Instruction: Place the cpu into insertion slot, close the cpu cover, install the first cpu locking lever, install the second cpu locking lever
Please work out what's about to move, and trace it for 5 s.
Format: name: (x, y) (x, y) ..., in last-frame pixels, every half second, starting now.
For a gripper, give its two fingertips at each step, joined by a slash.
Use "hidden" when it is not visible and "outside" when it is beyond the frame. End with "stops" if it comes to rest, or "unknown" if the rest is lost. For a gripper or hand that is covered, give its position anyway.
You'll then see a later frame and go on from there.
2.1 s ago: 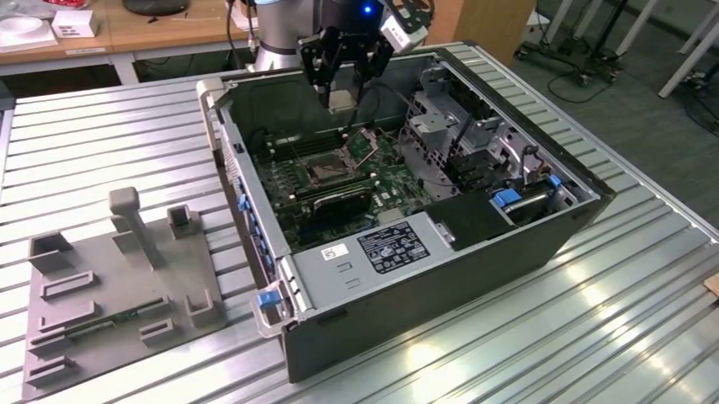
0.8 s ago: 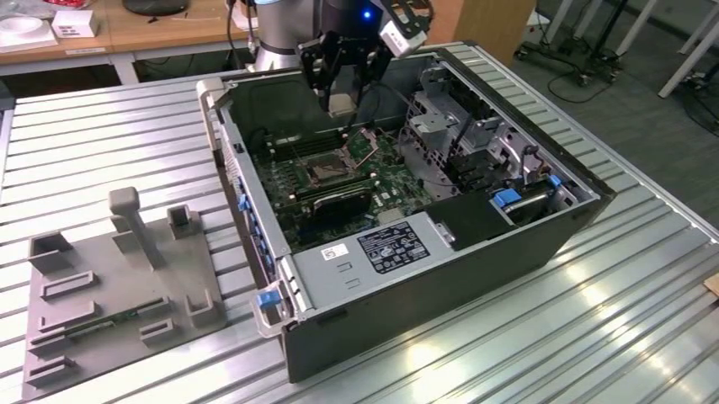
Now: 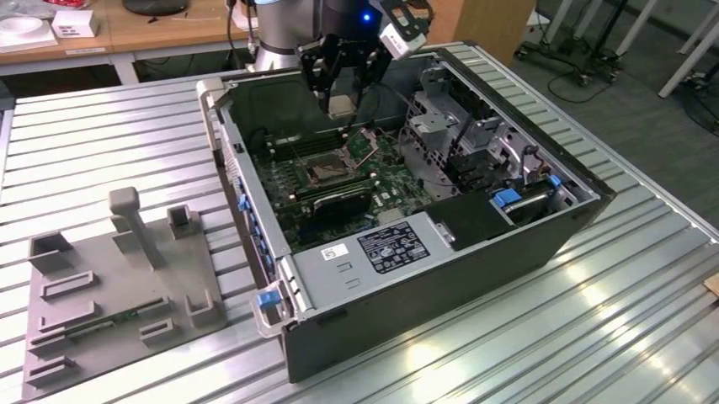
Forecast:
silver cpu chip: (340, 107) (340, 107) (340, 109) (340, 112) (340, 115) (340, 118) (340, 122) (340, 123) stops
gripper: (352, 111)/(326, 116) (352, 111)/(326, 116) (352, 113)/(326, 119) (352, 117)/(326, 122) (352, 120)/(326, 125) (352, 123)/(326, 128) (352, 126)/(326, 132) (352, 128)/(327, 133) stops

